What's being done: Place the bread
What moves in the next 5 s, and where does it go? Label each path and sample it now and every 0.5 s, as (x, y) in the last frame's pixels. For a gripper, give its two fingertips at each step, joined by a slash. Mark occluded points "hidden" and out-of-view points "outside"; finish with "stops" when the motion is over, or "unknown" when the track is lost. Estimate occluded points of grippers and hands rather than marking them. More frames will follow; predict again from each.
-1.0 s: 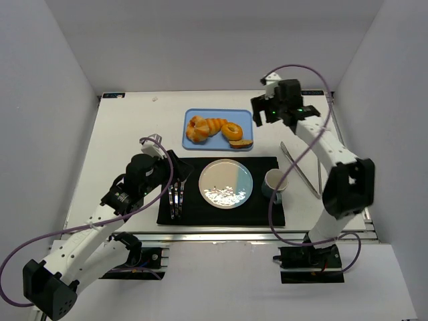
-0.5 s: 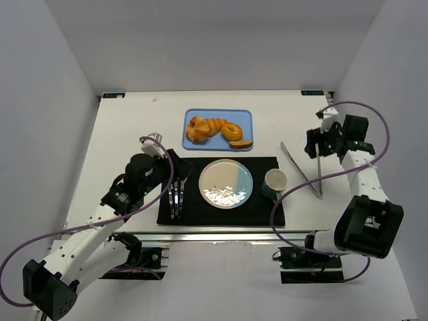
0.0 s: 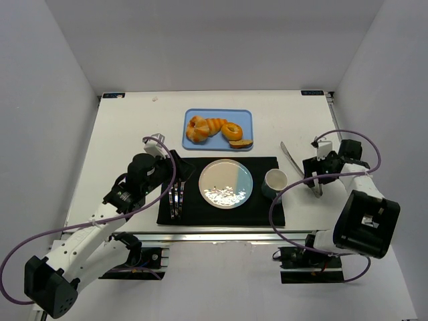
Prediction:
metal tongs: (309, 169) (308, 166) (307, 159) (266, 131) (232, 124) (221, 125) (221, 125) (219, 128) (221, 129) (234, 126) (248, 161)
round lobed bread roll: (197, 129) (197, 129) (197, 129) (197, 129) (197, 129) (197, 129) (197, 129) (197, 129) (198, 129) (204, 126) (215, 167)
robot's left gripper: (182, 168)/(194, 167) (182, 169)/(194, 168) (182, 169)/(194, 168) (177, 171)/(189, 169) (169, 172)/(181, 169) (168, 171)/(180, 168) stops
robot's right gripper: (305, 182)/(323, 176) (302, 177)/(320, 173) (308, 172)/(310, 171) (273, 134)/(278, 130) (237, 133)/(241, 129) (227, 134)/(233, 129) (227, 133)/(235, 128) (224, 137)/(232, 133) (226, 137)/(229, 136) (239, 132)/(242, 131) (257, 169)/(259, 166)

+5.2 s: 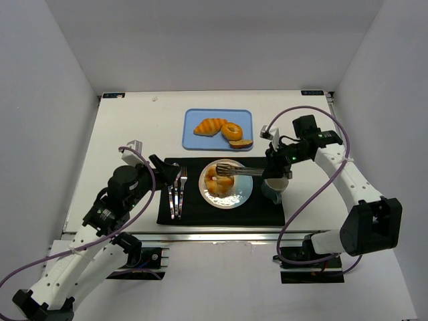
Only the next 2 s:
metal tongs: (252, 172) (253, 168) (279, 150) (314, 156) (310, 167)
robot's right gripper: (262, 176)/(263, 173) (264, 176)/(268, 169) (291, 147)/(292, 147) (313, 171)/(318, 171) (305, 174)/(325, 174)

